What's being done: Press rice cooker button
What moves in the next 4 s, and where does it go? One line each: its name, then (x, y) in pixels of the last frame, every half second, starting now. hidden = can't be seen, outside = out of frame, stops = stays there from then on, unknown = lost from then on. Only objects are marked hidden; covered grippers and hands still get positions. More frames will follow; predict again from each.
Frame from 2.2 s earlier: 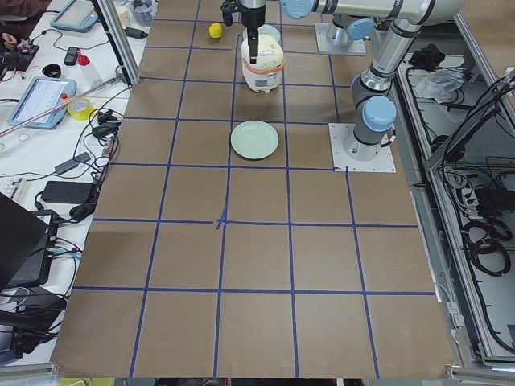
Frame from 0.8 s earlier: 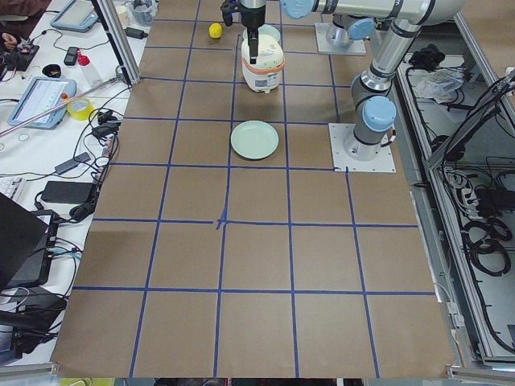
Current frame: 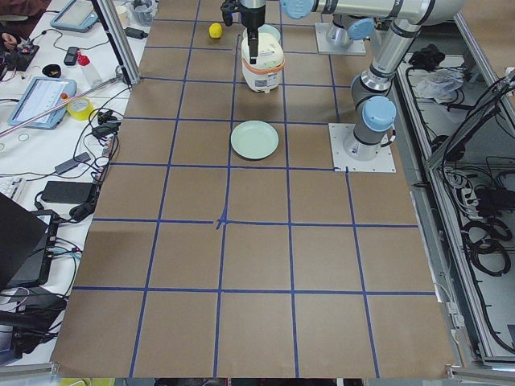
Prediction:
white rice cooker lid: (266, 49) (269, 45) (272, 41) stops

